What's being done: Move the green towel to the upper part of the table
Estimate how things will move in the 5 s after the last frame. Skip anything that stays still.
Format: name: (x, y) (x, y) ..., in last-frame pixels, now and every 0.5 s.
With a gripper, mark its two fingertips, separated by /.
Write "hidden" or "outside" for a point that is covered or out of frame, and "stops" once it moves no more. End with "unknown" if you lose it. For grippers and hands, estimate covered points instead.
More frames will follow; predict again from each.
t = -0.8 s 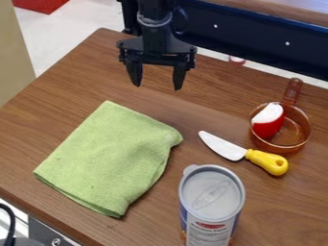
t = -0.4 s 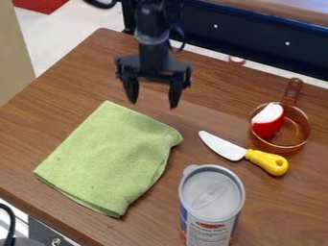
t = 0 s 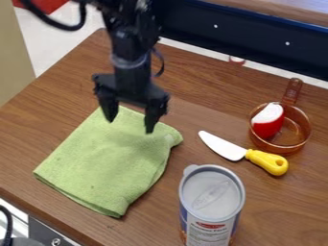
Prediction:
green towel: (109, 157) (109, 157) (109, 157) (108, 145) (110, 128) (118, 108) (131, 91) (148, 86) (165, 86) (184, 91) (196, 97)
black robot gripper: (111, 122)/(149, 133) (111, 139)/(135, 146) (111, 156)/(121, 159) (111, 150)/(116, 151) (114, 128)/(119, 127) (120, 106)/(125, 104) (133, 90)/(137, 88) (150, 85)/(154, 83) (167, 86)/(171, 83) (187, 90)/(190, 87) (199, 96)/(202, 93)

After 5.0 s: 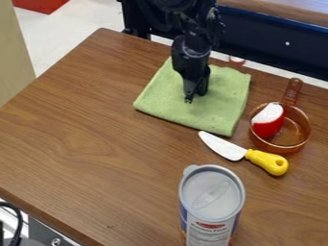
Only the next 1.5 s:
black robot gripper: (199, 96)/(202, 93) (204, 81)/(207, 79) (208, 68)/(214, 65) (185, 81)/(209, 63)

